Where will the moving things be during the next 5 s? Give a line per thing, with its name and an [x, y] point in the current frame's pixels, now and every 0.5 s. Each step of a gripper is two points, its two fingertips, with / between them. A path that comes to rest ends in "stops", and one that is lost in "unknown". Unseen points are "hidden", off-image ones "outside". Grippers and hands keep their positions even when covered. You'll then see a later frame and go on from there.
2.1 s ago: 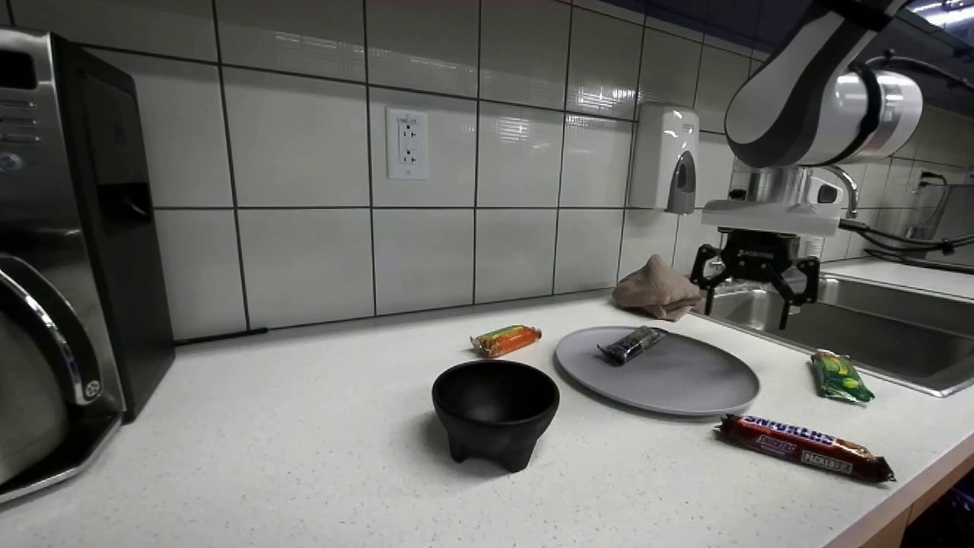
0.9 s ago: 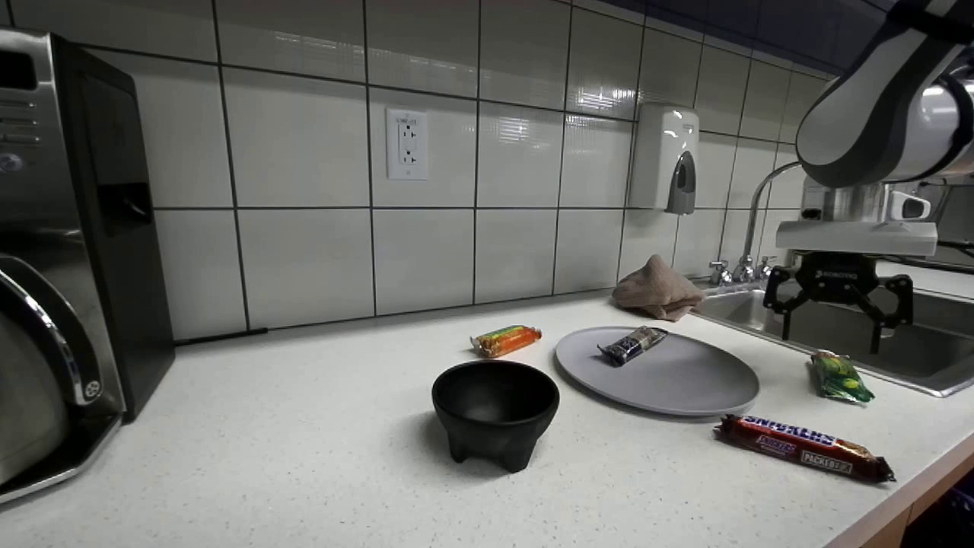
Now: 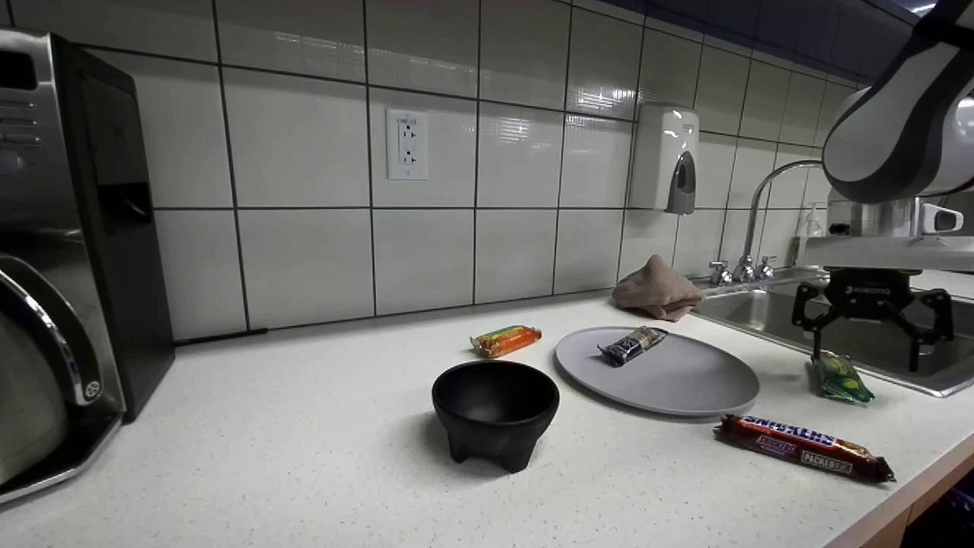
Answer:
green snack bar: [840, 376] [840, 376] [840, 376] [840, 376] [840, 376] [836, 374] [826, 367] [815, 360] [800, 352] [778, 342] [753, 332]
gripper: [909, 369]/[822, 359] [905, 369]/[819, 358] [900, 369]/[814, 358] [901, 376]/[814, 364] [883, 376]/[800, 363] [866, 383]/[805, 371] [848, 382]/[815, 374] [835, 373]/[803, 366] [817, 358]/[786, 351] [795, 347]/[765, 340] [767, 340]/[739, 333]

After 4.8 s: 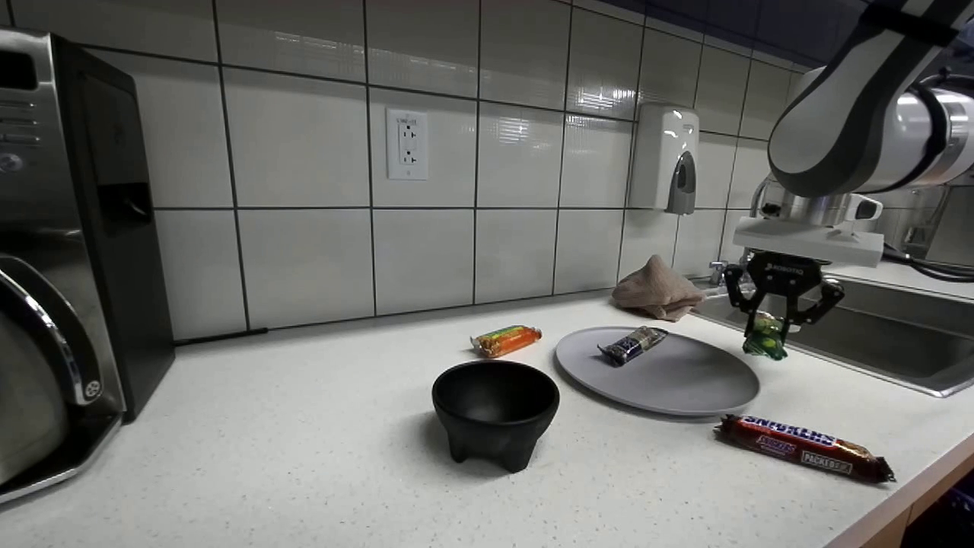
green snack bar: [765, 336] [735, 326] [709, 327] [692, 338] [676, 349] stops
gripper: [779, 343]/[750, 337] [750, 335]/[722, 328] [724, 336]/[698, 329] [702, 342]/[677, 335] [693, 348]/[660, 339] [706, 343]/[647, 328] [716, 343]/[654, 330] stops

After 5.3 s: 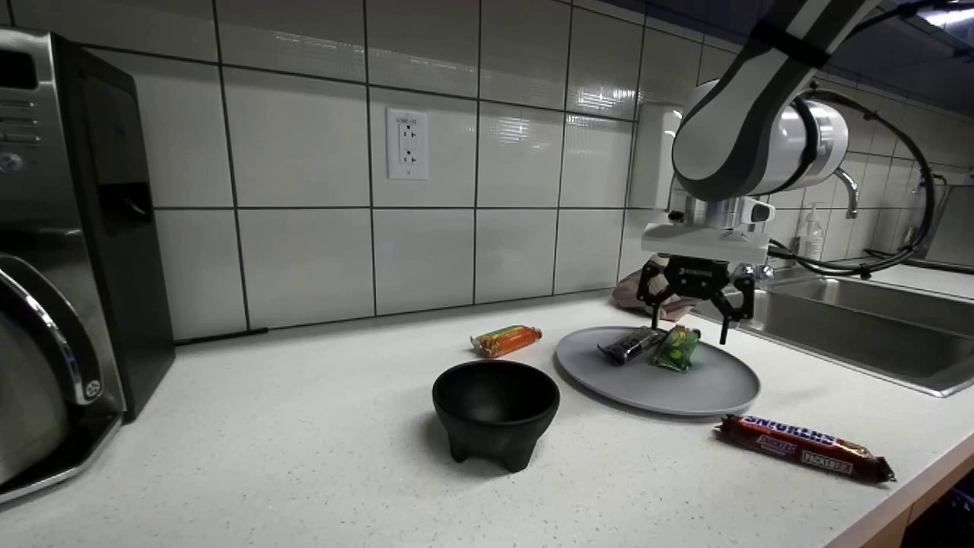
gripper: [720, 341]/[657, 330] [698, 341]/[639, 324] [669, 341]/[612, 320] [655, 329]/[598, 308] [623, 322]/[568, 300] [589, 323]/[538, 301] [554, 326]/[507, 304] [540, 332]/[496, 311] [531, 330]/[486, 310] [527, 337]/[484, 318] [525, 342]/[482, 325]

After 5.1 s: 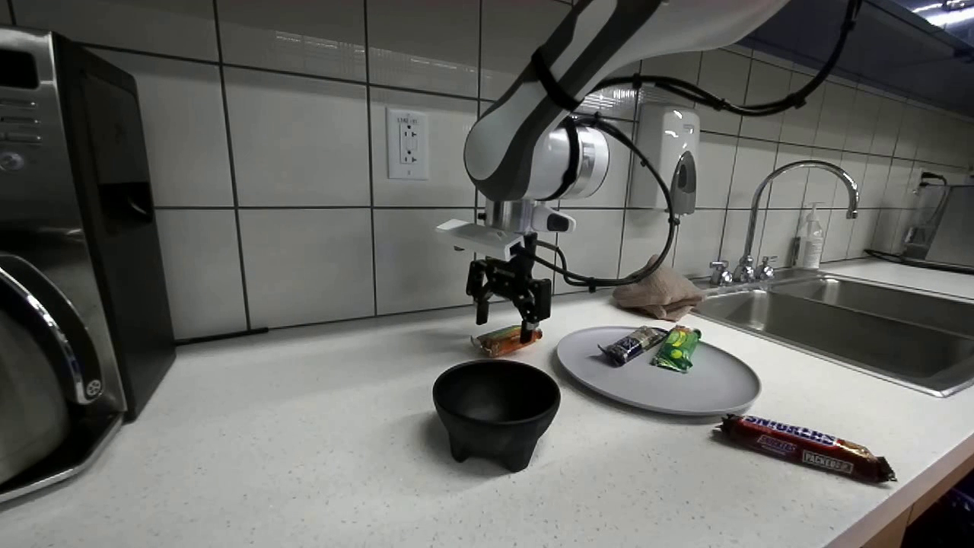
orange snack bar: [505, 339] [503, 339] [498, 337] [496, 331] [495, 321] [511, 316] [538, 316] [565, 321] [580, 322] [584, 323] [589, 334]
gripper: [525, 343]/[482, 326] [520, 348]/[483, 334] [508, 348]/[489, 341] [504, 344]/[485, 336] [498, 333]/[480, 325] [518, 327]/[499, 319] [548, 328]/[527, 321] [577, 332]/[556, 325] [591, 333]/[570, 326] [594, 334]/[574, 327] [600, 340]/[580, 333]

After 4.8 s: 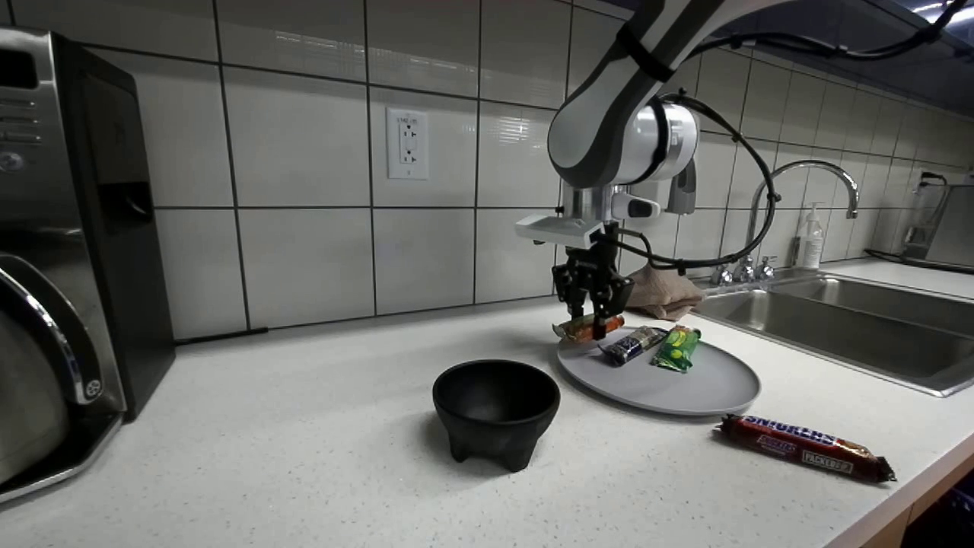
gripper: [599, 339]/[578, 332] [607, 341]/[575, 330] [613, 338]/[569, 323] [618, 345]/[572, 329] [630, 341]/[582, 322] [658, 339]/[603, 321] [687, 340]/[627, 322] [713, 344]/[645, 327] [740, 342]/[666, 330] [761, 345]/[682, 340] [774, 352]/[699, 353]

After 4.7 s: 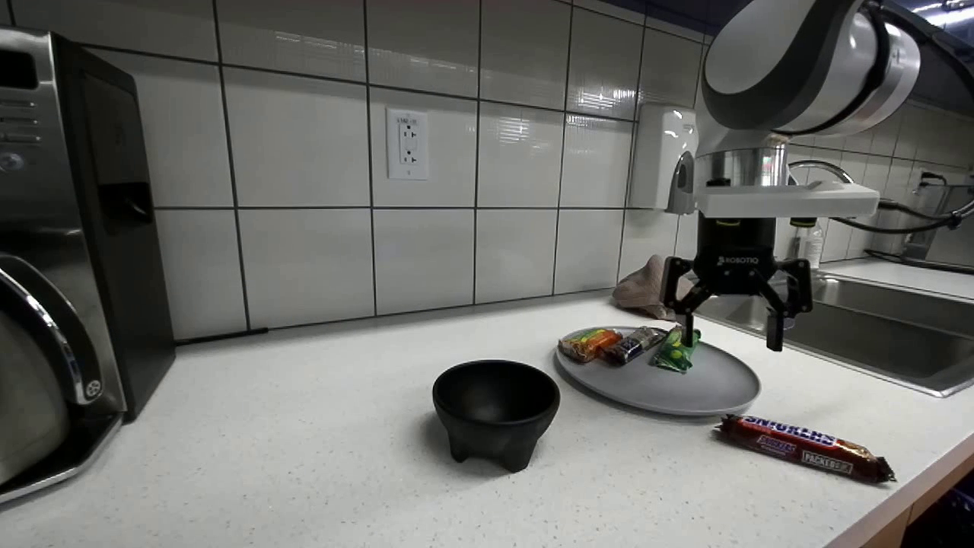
gripper: [770, 349]/[691, 347] [776, 356]/[705, 359] [785, 365]/[725, 376] [798, 379]/[748, 395] [791, 383]/[759, 406] [791, 384]/[776, 414] [795, 398]/[787, 432] [799, 406]/[799, 444] [798, 408]/[804, 448] [799, 411]/[808, 453] [802, 419]/[812, 462]

